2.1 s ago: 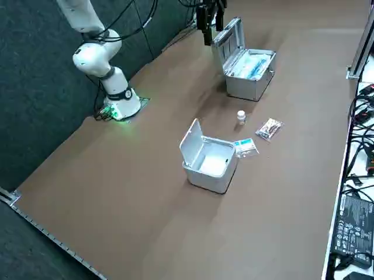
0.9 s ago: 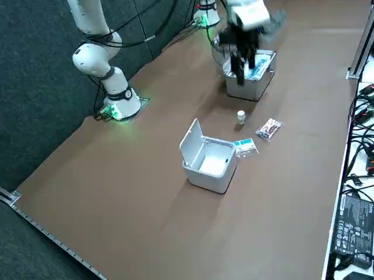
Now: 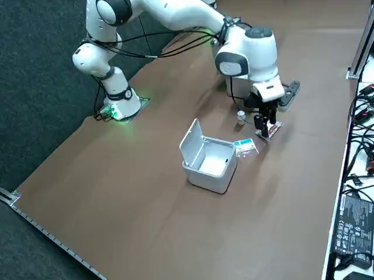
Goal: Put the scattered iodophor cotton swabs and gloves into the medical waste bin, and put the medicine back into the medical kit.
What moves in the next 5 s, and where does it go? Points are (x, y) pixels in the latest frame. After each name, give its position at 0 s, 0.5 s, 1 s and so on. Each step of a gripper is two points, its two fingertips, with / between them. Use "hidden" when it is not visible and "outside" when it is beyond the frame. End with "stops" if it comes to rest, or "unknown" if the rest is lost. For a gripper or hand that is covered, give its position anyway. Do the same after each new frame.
clear packet of iodophor swabs: (269, 129) (269, 129) (269, 129) (269, 129) (269, 129) (269, 130) (269, 130) (269, 130) (270, 127) (272, 124) (264, 107)
black two-finger gripper: (265, 137)/(273, 123) (265, 140)/(272, 127) (265, 143)/(271, 131) (264, 145)/(271, 135) (265, 145)/(271, 135) (265, 145)/(270, 137) (266, 144)/(269, 139) (266, 143)/(269, 139) (270, 138)/(272, 135) (273, 134)/(275, 131) (268, 116)/(271, 113)

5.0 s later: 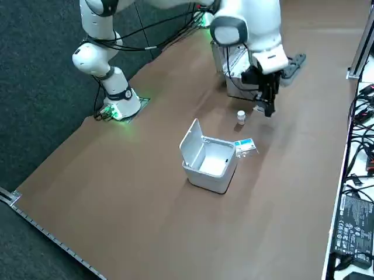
clear packet of iodophor swabs: (264, 107) (238, 121) (227, 137) (217, 153) (208, 167) (210, 167) stops
black two-finger gripper: (268, 116)/(271, 113) (242, 131)/(244, 127) (226, 142)/(230, 134) (211, 154)/(217, 142) (200, 162)/(207, 148) (213, 153)/(220, 140) (225, 143)/(232, 133) (230, 140)/(237, 131) (228, 143)/(235, 135) (226, 146)/(233, 139) (226, 148)/(233, 141)

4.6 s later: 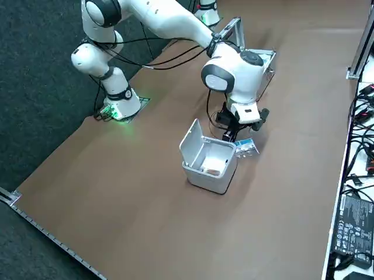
glove packet with blue label: (245, 148) (245, 148) (245, 148) (245, 147) (245, 147) (246, 147) (247, 146) (249, 145) (250, 136) (241, 134) (226, 137)
black two-finger gripper: (226, 147)/(233, 140) (226, 148)/(232, 141) (227, 148)/(232, 142) (227, 148)/(231, 143) (228, 147)/(231, 144) (229, 147)/(231, 144) (231, 146)/(233, 143) (234, 144)/(236, 142) (237, 134)/(239, 132) (227, 130)/(230, 128) (211, 131)/(214, 128)

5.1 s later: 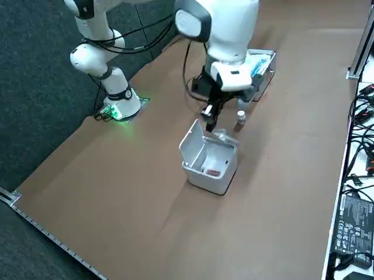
glove packet with blue label: (224, 137) (219, 151) (214, 165) stops
small white medicine bottle: (241, 117) hidden hidden hidden (241, 117) (241, 117) (241, 117) (241, 117) (241, 118) (246, 108) (256, 89)
black two-finger gripper: (209, 131)/(212, 128) (203, 138)/(208, 132) (198, 144)/(205, 135) (217, 133)/(222, 123) (240, 117)/(244, 108) (242, 118)/(246, 109) (240, 122)/(245, 113) (239, 123)/(243, 115) (239, 122)/(243, 116) (245, 111)/(247, 106) (254, 92)/(257, 86)

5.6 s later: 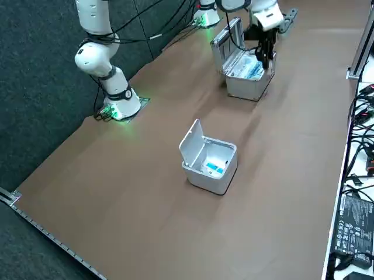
small white medicine bottle: (267, 66) (264, 57) (262, 57) (262, 59) (262, 63) (262, 68) stops
black two-finger gripper: (266, 69)/(269, 63) (262, 59)/(265, 54) (261, 59)/(264, 54) (261, 61)/(264, 56) (261, 66)/(264, 60) (261, 71)/(265, 65) (260, 70)/(268, 60) (252, 62)/(262, 50) (242, 53)/(252, 40) (231, 43)/(241, 29) (218, 42)/(228, 28)

